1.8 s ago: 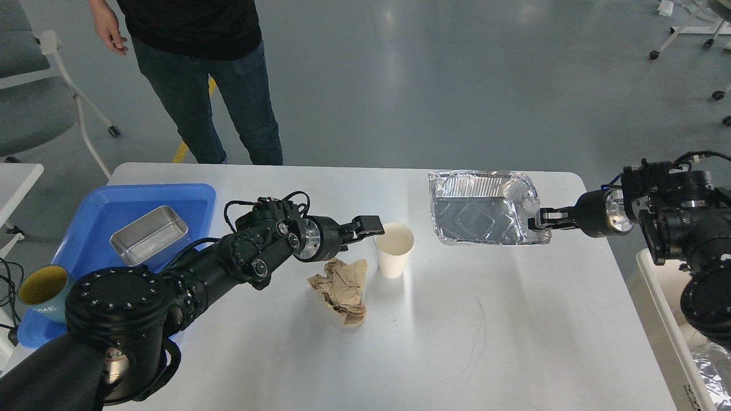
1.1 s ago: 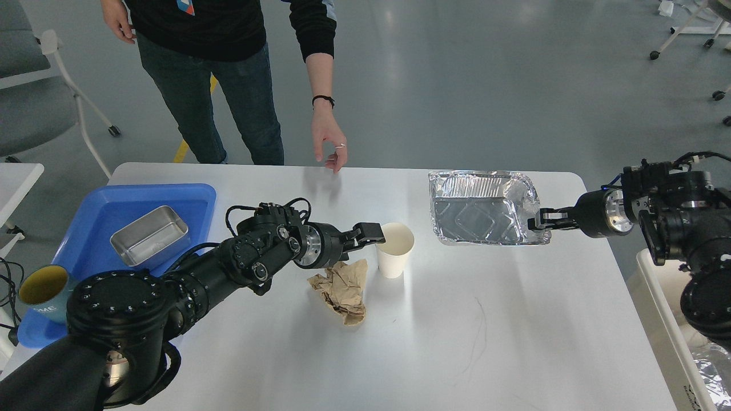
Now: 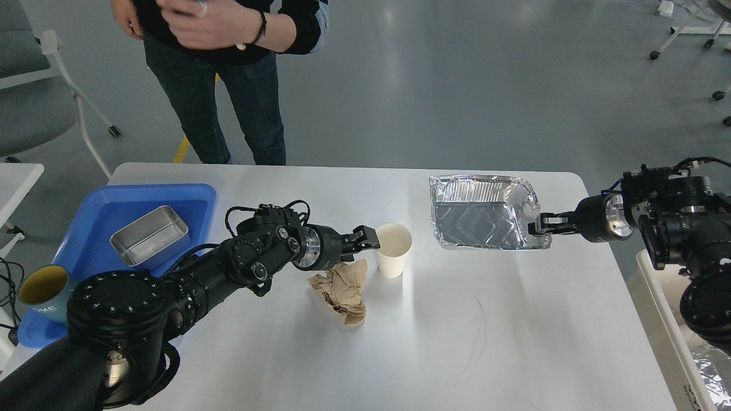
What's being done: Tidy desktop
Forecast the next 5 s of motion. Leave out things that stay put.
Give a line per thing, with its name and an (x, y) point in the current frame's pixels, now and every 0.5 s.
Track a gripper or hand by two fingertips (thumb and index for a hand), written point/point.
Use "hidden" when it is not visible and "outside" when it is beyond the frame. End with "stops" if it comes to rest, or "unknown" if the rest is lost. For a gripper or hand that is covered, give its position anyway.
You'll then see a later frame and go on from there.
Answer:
white paper cup: (393, 249) (386, 252) (382, 259) (377, 255) (355, 234) (330, 189) (332, 172) (339, 165) (363, 160) (387, 155) (413, 179)
aluminium foil tray: (488, 212) (488, 213) (489, 212) (487, 213) (482, 216) (460, 224) (441, 234) (433, 235) (419, 224) (406, 212) (396, 217)
hand on the left: (139, 31)/(142, 39) (139, 40)/(142, 49) (135, 44)/(136, 54) (121, 58)/(123, 68) (112, 72)/(116, 83) (109, 55)/(114, 65) (103, 31)/(106, 41) (91, 27)/(96, 38) outside outside outside
hand on the right: (163, 6)/(157, 1) (176, 67)/(170, 89) (226, 89)/(228, 105) (200, 47)/(201, 58) (172, 3)/(176, 15) outside outside outside outside outside outside
robot's left gripper: (375, 242)/(353, 253) (369, 250)/(357, 255) (362, 260)/(362, 260) (359, 258)/(359, 258) (334, 236)/(334, 236) (308, 191)/(308, 191) (309, 174)/(309, 174) (314, 166)/(314, 166) (333, 161)/(333, 161) (366, 156)/(366, 156) (394, 176)/(394, 176)
robot's right gripper: (528, 230)/(528, 230) (528, 231)/(528, 231) (529, 229)/(529, 229) (529, 229)/(529, 229) (525, 233)/(525, 233) (503, 238)/(503, 238) (482, 249)/(482, 249) (478, 252)/(478, 252) (463, 241)/(463, 241) (450, 231)/(450, 231) (442, 233)/(442, 233)

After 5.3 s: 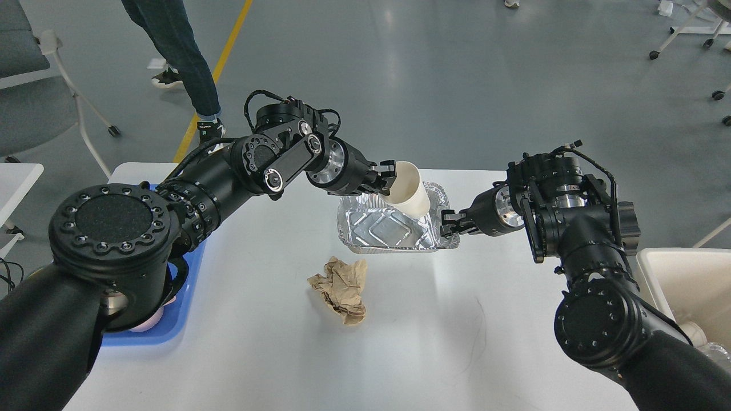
white paper cup: (405, 188) (404, 195) (416, 195) (425, 193) (428, 194) (426, 194) (428, 192) (429, 190) (428, 190) (429, 193) (431, 197)
robot's left gripper: (385, 188)/(385, 188) (387, 188)/(376, 191) (396, 181)/(356, 193) (406, 160)/(369, 181) (385, 106)/(364, 139) (241, 150)/(220, 181) (222, 206)/(202, 227) (115, 241)/(90, 269) (32, 237)/(0, 271) (55, 199)/(14, 223) (266, 213)/(230, 224)

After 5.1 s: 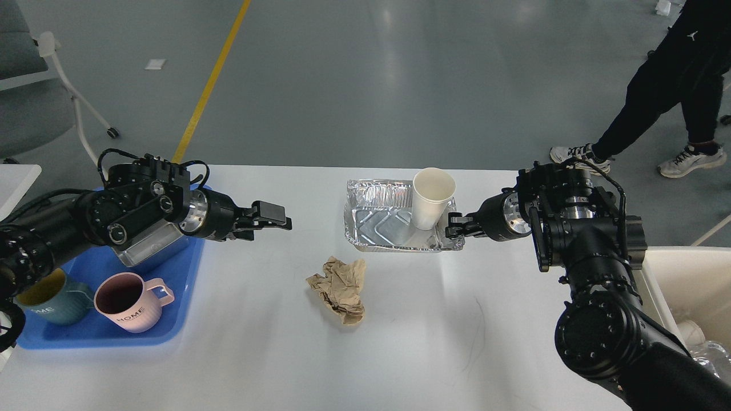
crumpled brown paper: (342, 290) (342, 290) (342, 290) (344, 293) (343, 298) (345, 302) (345, 298) (309, 275) (169, 182) (236, 61) (305, 134)
robot's left gripper: (292, 224)/(257, 234) (329, 259)/(292, 267) (352, 267)/(316, 275) (357, 275)/(322, 282) (348, 286)/(324, 290) (343, 288)/(328, 290) (334, 285)/(334, 285) (306, 260)/(306, 260) (157, 183)/(157, 183) (217, 27)/(217, 27) (357, 116)/(357, 116)

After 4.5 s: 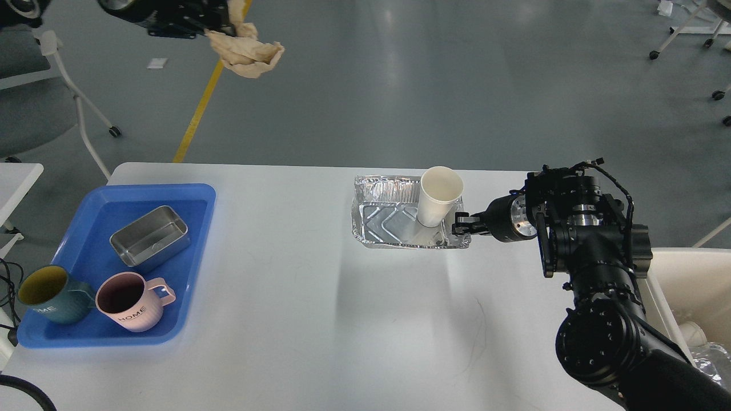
white paper cup: (439, 195) (441, 196) (441, 197) (435, 197) (427, 194) (427, 195) (410, 211) (411, 221) (439, 198) (537, 172) (653, 201)
crumpled brown paper: (244, 49) (311, 143) (358, 204) (363, 201) (374, 199) (377, 197) (377, 207) (380, 203) (415, 170) (528, 137) (658, 163)
aluminium foil tray: (410, 212) (411, 212) (411, 211) (409, 211) (403, 207) (403, 207) (404, 210) (407, 210) (436, 184) (536, 157) (655, 180)
robot's left gripper: (240, 33)/(240, 33) (357, 125)/(357, 125) (347, 195)/(347, 195) (355, 178)/(355, 178) (365, 180)/(363, 180) (384, 173)/(347, 177) (396, 171)/(354, 179) (438, 117)/(405, 148) (292, 19)/(318, 68) (233, 105)/(264, 141) (225, 129)/(255, 164)
robot's right gripper: (453, 231)/(453, 231) (455, 229)/(455, 229) (454, 228)/(454, 228) (452, 227)/(452, 227) (448, 222)/(448, 222) (447, 222)/(447, 222) (449, 223)/(449, 223) (452, 222)/(452, 222) (464, 210)/(464, 210) (578, 188)/(578, 188) (682, 230)/(682, 230)

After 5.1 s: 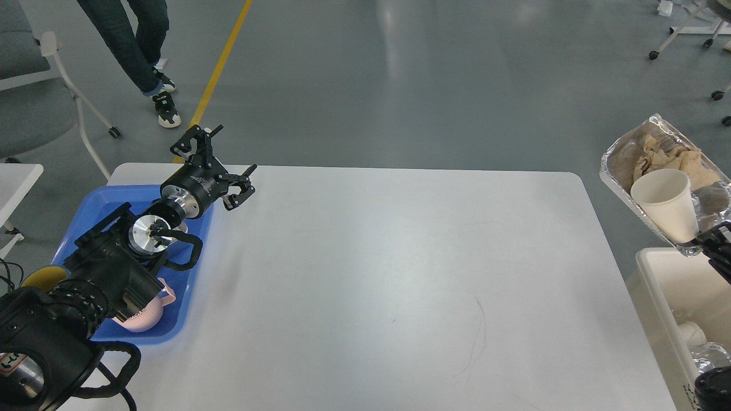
white paper cup: (666, 204) (701, 230) (717, 235) (727, 247) (730, 265) (730, 267) (721, 246) (679, 225) (680, 217) (701, 209) hidden
crumpled brown paper: (672, 166) (703, 189) (716, 193) (725, 215) hidden hidden hidden (688, 193) (689, 190) (707, 178) hidden
aluminium foil tray: (668, 183) (700, 208) (716, 213) (726, 228) (728, 245) (728, 243) (721, 225) (681, 203) (680, 194) (706, 190) (728, 207)
hand on the left: outside outside outside (159, 19)/(157, 34) (155, 45)/(154, 59) outside outside outside outside (176, 92)/(168, 104) (341, 86)/(340, 100)
hand on the right: outside outside outside outside (303, 7)/(309, 16) (294, 22)/(304, 33) (289, 25)/(299, 34) (285, 28)/(295, 36) (295, 30)/(304, 38) (345, 32)/(354, 42) (422, 27)/(429, 40)
robot's left gripper: (224, 130)/(254, 165) (224, 136)/(253, 171) (222, 138)/(251, 173) (212, 136)/(241, 172) (207, 137)/(235, 173) (207, 137)/(235, 173) (207, 135)/(235, 171) (207, 136)/(235, 171) (212, 137)/(239, 173) stops
robot's right gripper: (691, 234)/(691, 234) (722, 264)/(722, 264) outside outside outside outside outside (675, 252)/(675, 252) (680, 242)/(680, 242) (723, 242)/(723, 242) outside

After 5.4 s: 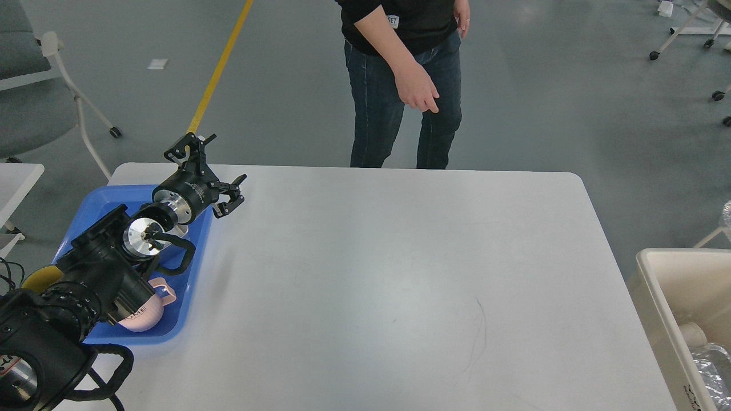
aluminium foil tray: (730, 220) hidden (725, 257) (716, 361) (716, 363) (716, 364) hidden hidden hidden hidden hidden
hand on the left: (439, 96)/(437, 112) (554, 115)/(550, 133) (621, 146)/(612, 168) (631, 133)/(617, 156) (586, 101)/(568, 119) (524, 72)/(508, 85) (478, 55)/(464, 67) (438, 51)/(423, 62) (382, 57)/(370, 68) (324, 73)/(312, 86) (277, 99)/(267, 113)
hand on the right: (458, 27)/(461, 40) (577, 55)/(583, 70) (648, 88)/(654, 105) (703, 117)/(701, 134) (708, 130)/(704, 143) (665, 122)/(662, 136) outside (525, 123)/(520, 137) (491, 116)/(497, 139) (456, 125)/(461, 142) (432, 116)/(434, 129)
robot's left gripper: (217, 139)/(243, 175) (220, 138)/(245, 175) (220, 139)/(245, 176) (220, 139)/(245, 176) (221, 132)/(247, 170) (220, 120)/(249, 157) (221, 120)/(250, 157) (239, 125)/(268, 161) (243, 130)/(272, 166) stops
robot's right gripper: outside outside outside outside outside outside/(715, 84) (595, 36)/(562, 75) (539, 65)/(504, 99) (523, 85)/(491, 119) (468, 147)/(450, 185) (441, 143)/(417, 182)

